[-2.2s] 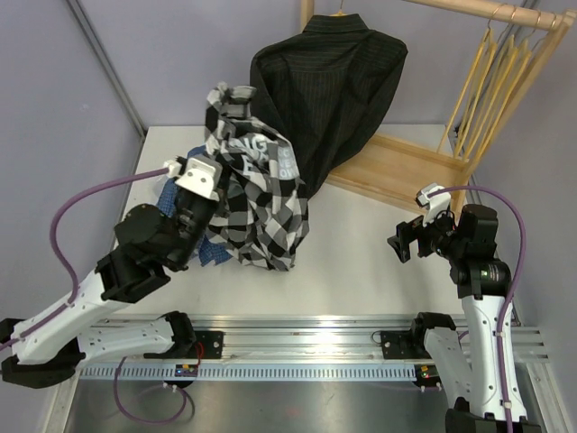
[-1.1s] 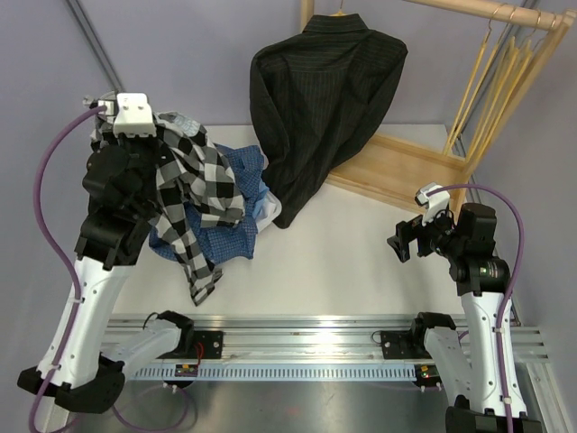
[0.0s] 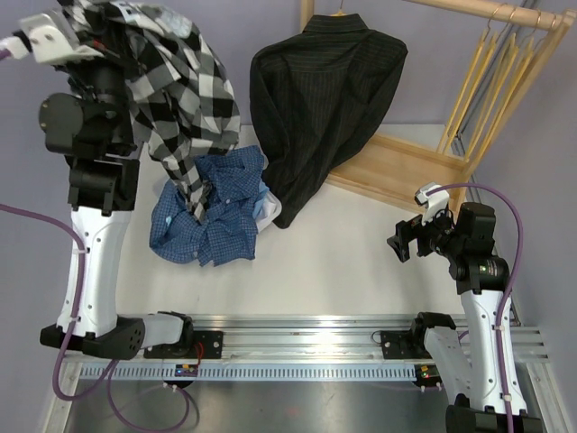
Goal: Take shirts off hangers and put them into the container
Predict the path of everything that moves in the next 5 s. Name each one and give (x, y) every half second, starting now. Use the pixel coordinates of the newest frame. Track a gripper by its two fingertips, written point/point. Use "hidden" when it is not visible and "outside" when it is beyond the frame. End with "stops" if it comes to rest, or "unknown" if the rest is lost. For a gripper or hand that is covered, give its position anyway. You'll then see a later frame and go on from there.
black and white checkered shirt: (169, 90) (207, 163) (216, 179) (212, 180) stops
robot's left gripper: (110, 12)/(111, 12) (164, 124)/(164, 124) (201, 178)/(201, 178) (210, 186)/(212, 186) (183, 166)/(215, 169) (171, 172)/(206, 177) (216, 157)/(243, 169) (244, 84)/(273, 104) (245, 45)/(270, 66) (253, 36)/(277, 58) (269, 58)/(281, 71)
robot's right gripper: (389, 239)/(416, 224) (389, 239)/(416, 224) (389, 240)/(416, 224) (389, 240)/(416, 223) (389, 240)/(416, 223) (389, 243)/(413, 224) (376, 247)/(393, 230) (374, 250)/(390, 231) stops

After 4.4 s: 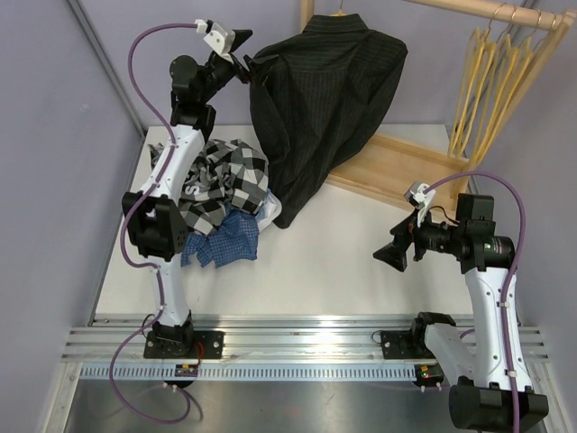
dark pinstriped shirt: (322, 106) (322, 106) (325, 108) (322, 110) (325, 112) (330, 114) (333, 115) (329, 115) (343, 117) (344, 127) (342, 154)
yellow wooden hanger: (332, 40) (332, 40) (339, 43) (339, 45) (345, 47) (353, 50) (359, 52) (355, 52) (376, 54) (376, 66) (366, 108)
robot's left gripper: (250, 32)/(275, 54) (265, 58)/(281, 73) (293, 65)/(301, 77) (294, 70)/(305, 86) (293, 78)/(300, 88) (295, 82)/(296, 83) (309, 73)/(309, 73) (309, 67)/(310, 67) (322, 60)/(323, 60) (326, 71)/(327, 72) (308, 101)/(309, 101)

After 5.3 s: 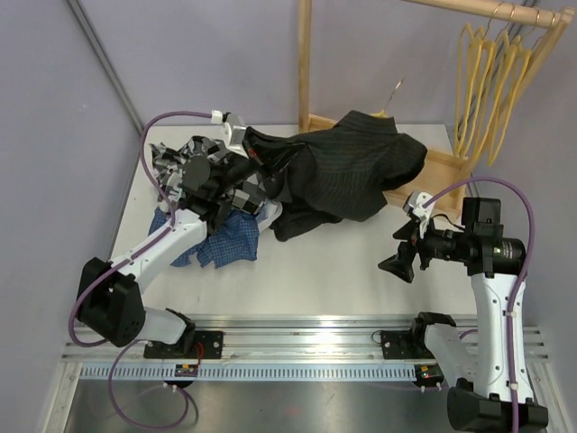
dark pinstriped shirt: (341, 171) (325, 207) (320, 219) (317, 226) (316, 228) (316, 231) stops
yellow wooden hanger: (359, 135) (341, 194) (334, 223) (331, 242) (331, 246) (330, 248) stops
robot's left gripper: (304, 140)/(304, 141) (287, 195)/(287, 196) (273, 234)/(273, 235) (274, 246)/(274, 247) (275, 247)/(275, 248) (277, 248)/(277, 250) stops
robot's right gripper: (379, 264)/(393, 236) (391, 253)/(405, 219) (402, 244)/(414, 211) (372, 238)/(372, 208) (356, 260)/(353, 240) (353, 253)/(353, 233) (348, 254)/(347, 241) (347, 256)/(346, 241) (346, 258)/(344, 245) (346, 264)/(344, 247) (359, 234)/(364, 201)

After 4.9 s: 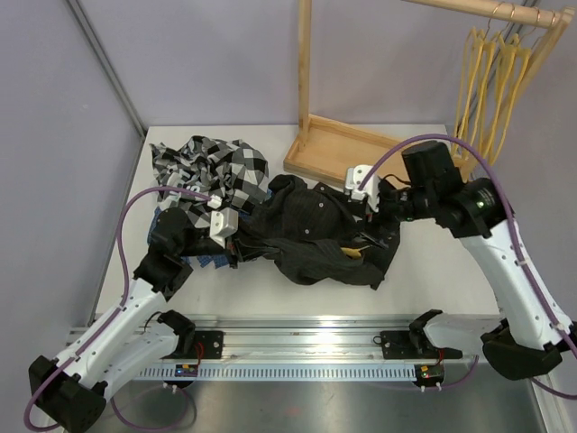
dark pinstriped shirt: (317, 234) (318, 235) (317, 235) (319, 235) (321, 237) (324, 238) (330, 238) (340, 237) (351, 237) (356, 237) (356, 237)
yellow wooden hanger: (333, 252) (330, 250) (332, 240) (336, 242) (337, 243) (340, 243) (344, 245) (354, 250) (362, 255) (367, 260) (368, 261)
robot's left gripper: (280, 246)/(280, 247) (274, 248)/(274, 249) (268, 241)/(269, 242) (270, 242)/(270, 243) (268, 241)/(268, 241) (271, 241)/(271, 242) (272, 242)/(274, 249) (261, 204)/(273, 225) (318, 223)/(340, 223) (344, 254)/(361, 259) (351, 253)/(351, 253)
robot's right gripper: (353, 238)/(357, 205) (402, 214)/(416, 201) (374, 258)/(381, 235) (359, 263)/(360, 234) (351, 259)/(351, 258) (359, 258)/(359, 257) (366, 258)/(366, 256) (385, 253)/(385, 252) (395, 247)/(395, 245) (400, 252)/(399, 250) (398, 255)/(398, 254)

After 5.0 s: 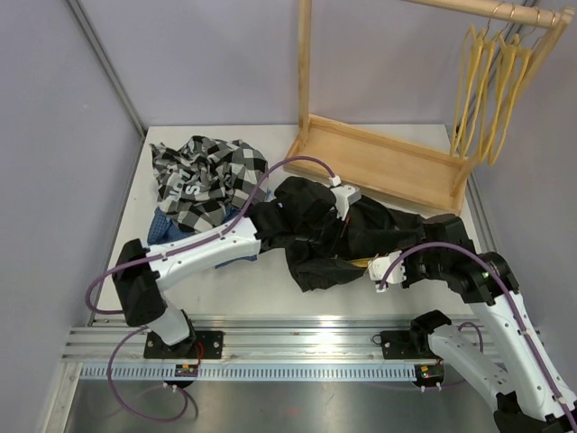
dark pinstriped shirt: (356, 237) (347, 238) (343, 243) (342, 245) stops
yellow wooden hanger: (368, 261) (358, 262) (351, 258) (348, 259) (347, 261) (346, 262) stops
robot's left gripper: (350, 253)/(350, 253) (333, 248)/(333, 248) (330, 262)/(330, 262) (332, 258)/(335, 276) (326, 238)/(332, 275) (335, 240)/(340, 274) (342, 247)/(345, 260) (346, 251)/(348, 267) (348, 260)/(349, 265) (341, 246)/(345, 271) (344, 250)/(347, 265)
robot's right gripper: (397, 256)/(397, 254) (379, 264)/(379, 262) (364, 266)/(364, 264) (366, 265)/(366, 264) (367, 266)/(367, 265) (366, 267)/(366, 266) (367, 269)/(367, 268) stops

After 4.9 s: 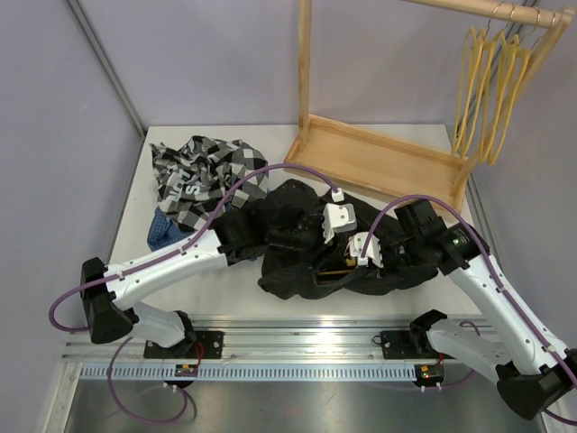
dark pinstriped shirt: (339, 247) (339, 247) (337, 249) (330, 253) (323, 252) (324, 251) (324, 251) (329, 258) stops
yellow wooden hanger: (346, 266) (345, 266) (344, 266) (328, 271) (309, 274) (307, 276) (305, 277) (307, 290) (307, 293) (309, 290) (312, 290)
robot's left gripper: (344, 249)/(347, 264) (342, 253)/(345, 268) (345, 265)/(345, 266) (324, 267)/(324, 268) (300, 275)/(300, 276) (299, 287)/(299, 288) (296, 276)/(296, 277) (298, 299)/(297, 300) (298, 298)/(298, 299) (301, 293)/(300, 293) (304, 291)/(303, 291)
robot's right gripper: (367, 273)/(367, 271) (365, 271)/(365, 270) (364, 273)/(364, 272) (363, 265)/(370, 230) (365, 282)/(358, 247) (349, 279)/(333, 251) (350, 309)/(330, 285) (352, 304)/(332, 279) (346, 306)/(330, 285) (335, 303)/(323, 285) (328, 296)/(328, 296)

